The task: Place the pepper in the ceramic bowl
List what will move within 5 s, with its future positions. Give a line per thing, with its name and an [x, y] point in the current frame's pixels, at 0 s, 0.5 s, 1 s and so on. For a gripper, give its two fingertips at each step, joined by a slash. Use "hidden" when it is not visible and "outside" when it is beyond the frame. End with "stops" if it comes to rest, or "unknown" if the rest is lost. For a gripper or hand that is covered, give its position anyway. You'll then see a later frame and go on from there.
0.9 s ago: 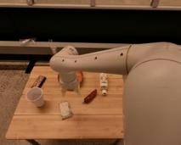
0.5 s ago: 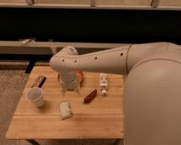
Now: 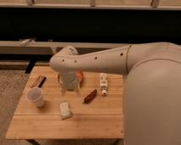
robot's right gripper: [63, 97]/[80, 95] [63, 97]/[80, 95] [63, 97]/[80, 94] [63, 97]/[80, 94] [63, 97]/[80, 94] [63, 96]/[80, 94] [67, 97]/[83, 95] [77, 95]/[92, 95] [81, 95]/[95, 97] [83, 96]/[97, 98] [88, 98]/[94, 99]

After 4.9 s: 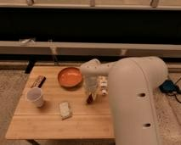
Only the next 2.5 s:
dark red pepper: [91, 97] [91, 97] [86, 87] [78, 80] [72, 79] [69, 80]
robot's right gripper: [86, 97]/[95, 99] [91, 98]/[92, 98] [87, 88]/[88, 88] [76, 79]/[78, 80] [69, 77]/[77, 77] [65, 75]/[80, 76]

